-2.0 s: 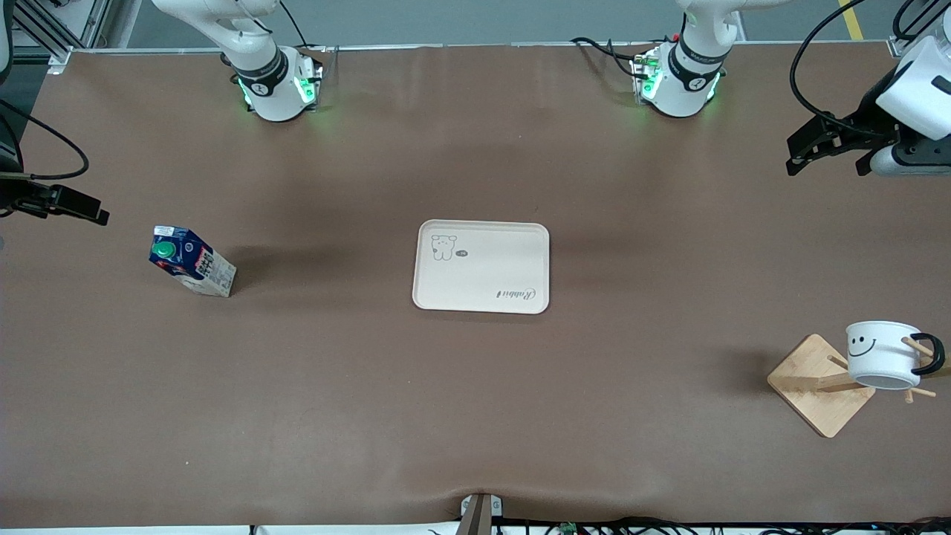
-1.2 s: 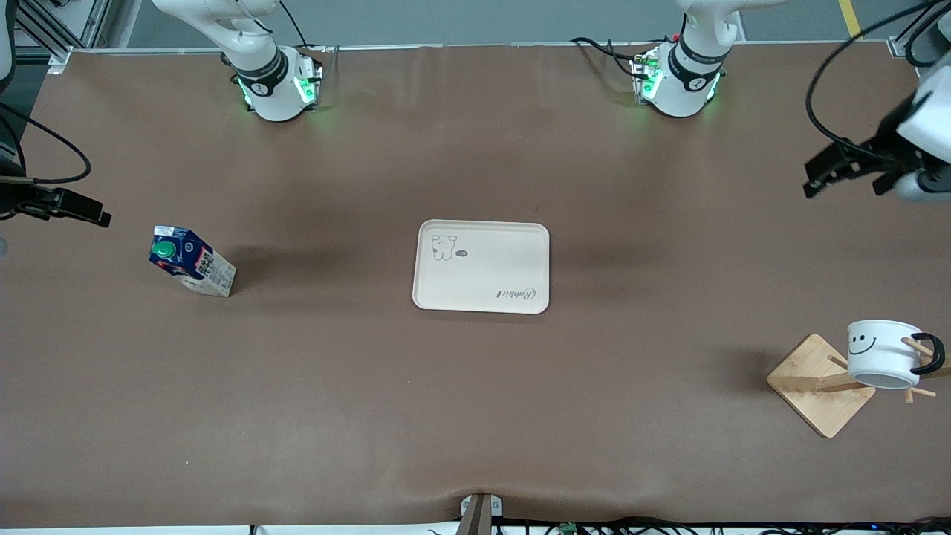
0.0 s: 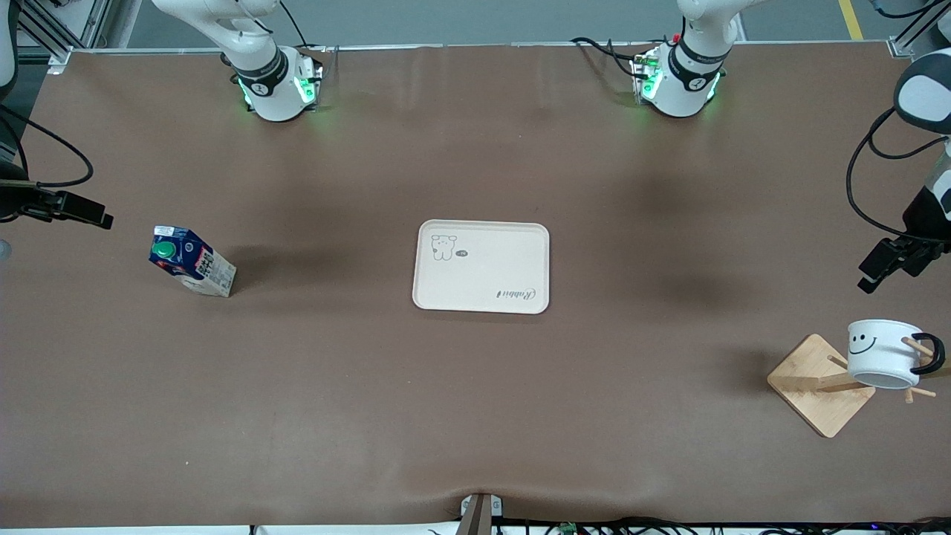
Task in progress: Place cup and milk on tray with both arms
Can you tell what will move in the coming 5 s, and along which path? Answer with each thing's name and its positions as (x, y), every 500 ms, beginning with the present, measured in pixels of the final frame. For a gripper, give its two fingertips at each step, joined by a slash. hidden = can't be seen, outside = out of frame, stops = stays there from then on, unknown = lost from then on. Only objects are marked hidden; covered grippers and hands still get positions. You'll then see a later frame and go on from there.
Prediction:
robot's left gripper: (858, 299)/(899, 284) (858, 309)/(894, 293) (849, 333)/(883, 318) (842, 343)/(876, 329) (835, 349)/(862, 339) (836, 351)/(863, 343) (840, 353)/(863, 346) (843, 352)/(859, 348) (840, 349)/(845, 348) (839, 349)/(843, 348) (832, 348)/(836, 348)

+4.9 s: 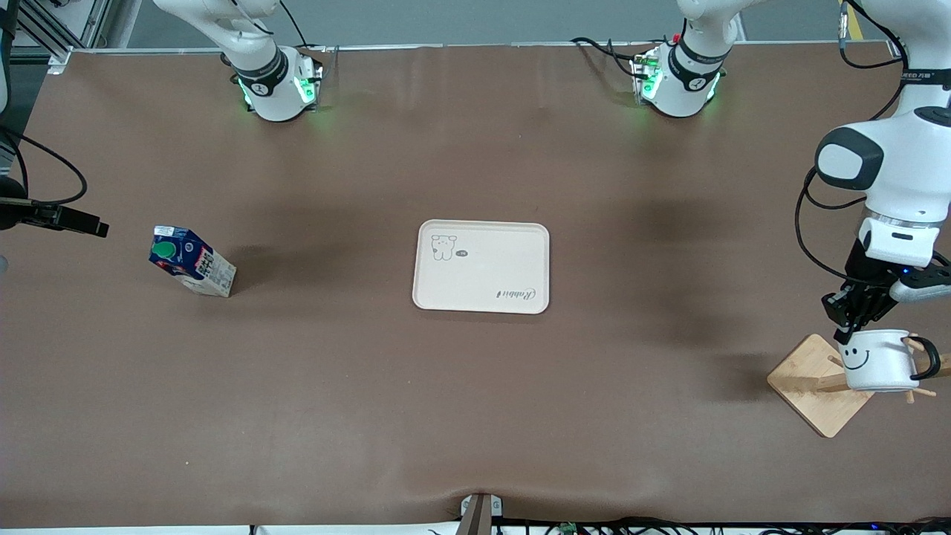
white smiley mug: (884, 360) (878, 345) (825, 328) (707, 306) (618, 280) (551, 259) (529, 250) (528, 245) (528, 240) stops
robot's left gripper: (835, 350)/(838, 349) (831, 334)/(835, 334) (786, 315)/(790, 315) (674, 294)/(676, 293) (586, 263)/(588, 261) (521, 245)/(524, 243) (504, 235)/(507, 233) (505, 233)/(508, 232) (504, 227)/(506, 225) (506, 228)/(509, 227) (498, 232)/(506, 228)
robot's right gripper: (53, 222)/(104, 231) (53, 222)/(104, 231) (53, 222)/(104, 231) (52, 222)/(104, 231) (56, 223)/(108, 232) (67, 230)/(118, 238) (112, 251)/(160, 256) (122, 257)/(167, 262) (136, 253)/(179, 259) (153, 249)/(188, 254) (157, 233)/(186, 234)

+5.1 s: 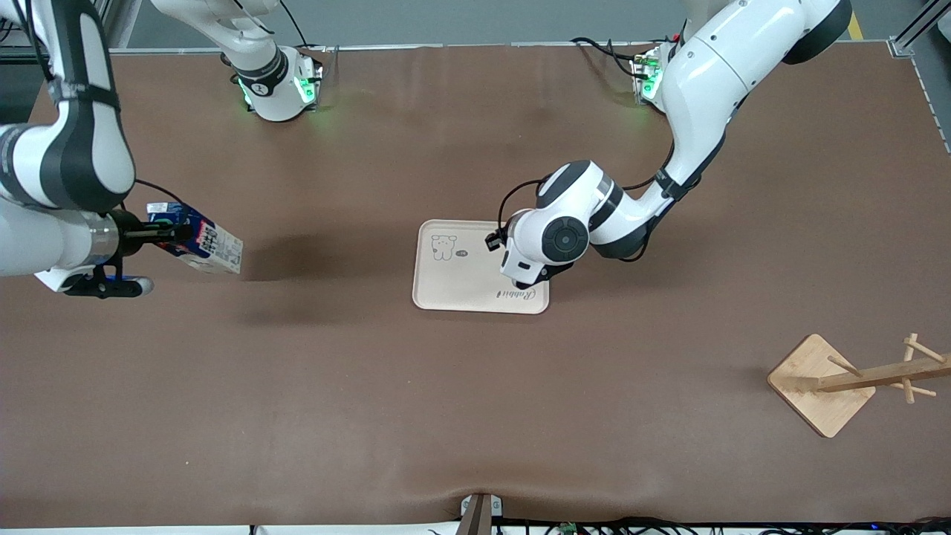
blue and white milk carton: (196, 239) (266, 231) (361, 228) (443, 231) (453, 234) stops
robot's left gripper: (495, 234)/(509, 227) (487, 245)/(524, 229) (536, 273)/(577, 252) (620, 291)/(665, 272) (693, 285)/(745, 267) (746, 265)/(804, 248) (777, 234)/(841, 220) (803, 201)/(869, 197) (784, 179)/(849, 178) (775, 176)/(838, 176) (773, 176)/(836, 177)
robot's right gripper: (159, 229)/(189, 230) (221, 220)/(255, 219) (334, 215)/(366, 216) (427, 219)/(457, 221) (442, 222)/(470, 223) (437, 229)/(472, 232) (409, 226)/(455, 230) (311, 257)/(361, 262) (130, 272)/(180, 283) (34, 234)/(90, 243) (55, 199)/(109, 205)

